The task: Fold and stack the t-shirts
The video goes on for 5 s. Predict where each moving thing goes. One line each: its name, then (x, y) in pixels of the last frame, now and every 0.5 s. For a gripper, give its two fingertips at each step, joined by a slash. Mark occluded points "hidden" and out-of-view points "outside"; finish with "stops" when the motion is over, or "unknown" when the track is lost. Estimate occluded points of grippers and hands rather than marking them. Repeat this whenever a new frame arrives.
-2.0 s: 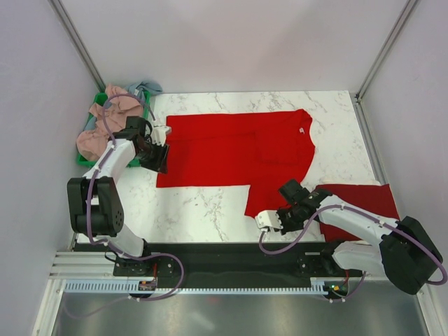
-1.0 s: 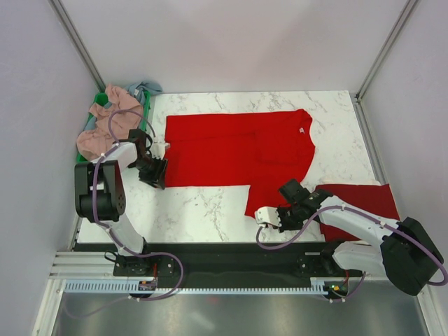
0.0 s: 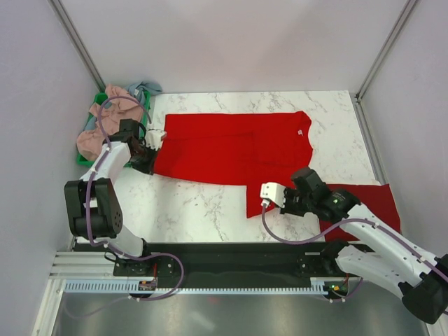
bright red t-shirt: (242, 150) (240, 149) (237, 143) (237, 139) stops
robot's left gripper: (152, 173)/(152, 173) (153, 169)/(153, 169) (160, 153)/(160, 153) (159, 139)/(159, 139) (160, 137)/(160, 137) (158, 134)/(159, 134) (161, 143)/(162, 143) (165, 152)/(165, 152) stops
robot's right gripper: (283, 206)/(283, 206) (290, 176)/(290, 176) (292, 130)/(292, 130) (289, 109)/(289, 109) (285, 105)/(285, 105) (281, 102)/(286, 98) (275, 122)/(280, 117) (272, 140)/(276, 135) (272, 142)/(275, 138) (272, 136)/(272, 136) (254, 107)/(259, 101)

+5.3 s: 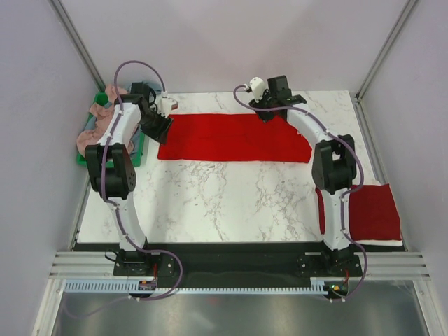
bright red t-shirt: (236, 137) (236, 137) (236, 137) (234, 146) (231, 157) (226, 163) (218, 164) (218, 162) (219, 163) (223, 162) (227, 160)
robot's left gripper: (158, 139)/(166, 144) (161, 148)/(170, 163) (161, 152)/(168, 163) (164, 161)/(164, 161) (175, 203)/(175, 203) (187, 214)/(187, 214) (223, 191)/(223, 199) (205, 209)/(205, 209) (206, 211)/(206, 211) (231, 212)/(231, 212) (249, 213)/(249, 213)
robot's right gripper: (259, 117)/(264, 111) (271, 118)/(277, 111) (273, 127)/(279, 120) (277, 128)/(282, 122) (279, 139)/(283, 135) (269, 130)/(272, 127) (255, 117)/(259, 113) (265, 123)/(270, 119) (265, 136)/(268, 133) (260, 127)/(263, 124) (253, 122)/(257, 119)

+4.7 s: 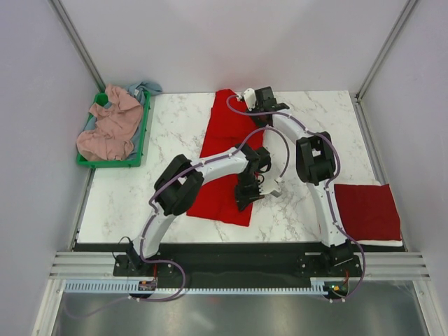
bright red t-shirt: (226, 161) (227, 160) (228, 159) (228, 158) (228, 158) (228, 158) (229, 158) (229, 153) (232, 140) (231, 136) (231, 135)
robot's left gripper: (242, 211)/(242, 211) (251, 213)/(251, 213) (233, 156)/(237, 169) (188, 182)/(200, 182) (185, 211)/(194, 208) (189, 213)/(195, 210) (192, 212)/(194, 211) (195, 199)/(195, 199) (199, 163)/(199, 163) (203, 146)/(203, 146) (206, 142)/(206, 142)
robot's right gripper: (257, 124)/(261, 121) (252, 122)/(256, 119) (264, 104)/(272, 100) (262, 189)/(269, 189) (254, 216)/(261, 219) (252, 217)/(259, 220) (250, 219)/(253, 221) (254, 206)/(254, 206) (253, 167)/(253, 167) (254, 155)/(254, 155) (254, 149)/(254, 149)

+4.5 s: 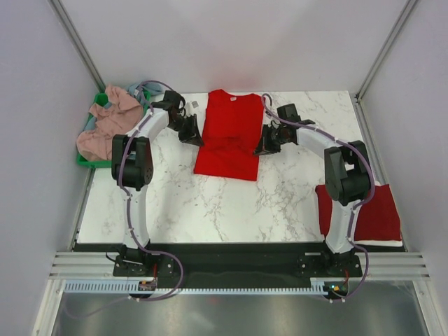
bright red t-shirt: (231, 136) (231, 135) (232, 134) (231, 134) (231, 134) (231, 134) (231, 134) (231, 134) (229, 139) (230, 151) (231, 148)
robot's left gripper: (204, 145)/(204, 145) (206, 142)/(206, 142) (206, 139)/(206, 139) (197, 135)/(209, 135) (181, 148)/(195, 145) (188, 169)/(199, 163) (194, 169)/(202, 164) (200, 169)/(200, 169) (200, 172)/(200, 172) (200, 186)/(200, 186) (198, 152)/(198, 152)
robot's right gripper: (254, 154)/(254, 154) (254, 149)/(254, 149) (254, 145)/(254, 145) (251, 138)/(257, 139) (258, 159)/(265, 161) (254, 170)/(260, 175) (247, 172)/(252, 177) (251, 176)/(251, 176) (259, 174)/(259, 174) (266, 181)/(266, 181) (260, 151)/(260, 151)

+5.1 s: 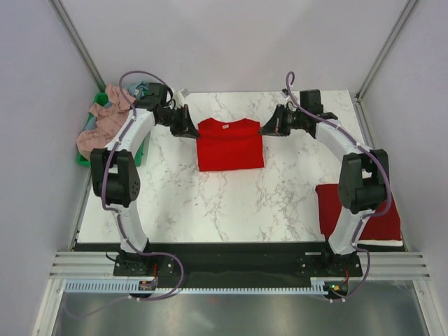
bright red t-shirt: (230, 146) (230, 142) (230, 138) (230, 138) (230, 138) (230, 138) (234, 143) (241, 153) (269, 184) (294, 198) (313, 200)
robot's left gripper: (199, 137)/(199, 137) (196, 122)/(202, 122) (204, 104)/(210, 105) (237, 154)/(238, 152) (242, 159)/(243, 156) (242, 161)/(243, 157) (241, 161)/(243, 157) (209, 124)/(213, 123) (200, 139)/(205, 139) (198, 136)/(203, 136) (198, 135)/(203, 136)
robot's right gripper: (260, 133)/(260, 133) (252, 111)/(257, 112) (260, 119)/(269, 121) (259, 132)/(265, 137) (253, 131)/(259, 137) (250, 133)/(254, 138) (251, 138)/(251, 138) (265, 151)/(265, 151) (287, 179)/(287, 179) (308, 181)/(308, 181) (327, 192)/(327, 192)

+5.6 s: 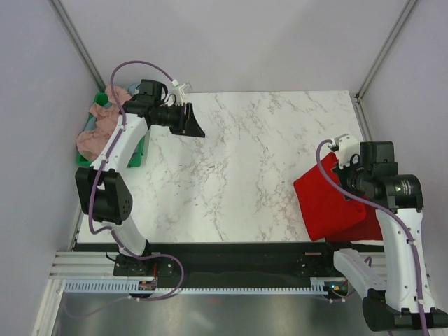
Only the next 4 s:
bright red t-shirt: (328, 200) (339, 202) (337, 204) (344, 205) (352, 206) stops
robot's left gripper: (200, 135)/(205, 135) (208, 139)/(213, 139) (208, 138)/(213, 139) (209, 140)/(214, 140) (211, 140)/(216, 140) (210, 139)/(216, 140) (190, 123)/(203, 127) (185, 109)/(204, 113) (187, 112)/(204, 115)
robot's right gripper: (339, 187)/(339, 187) (351, 189)/(351, 189) (353, 194)/(353, 194) (378, 203)/(378, 203) (385, 201)/(385, 201) (385, 203)/(402, 202) (362, 165)/(389, 156) (310, 136)/(332, 132) (279, 128)/(300, 124)

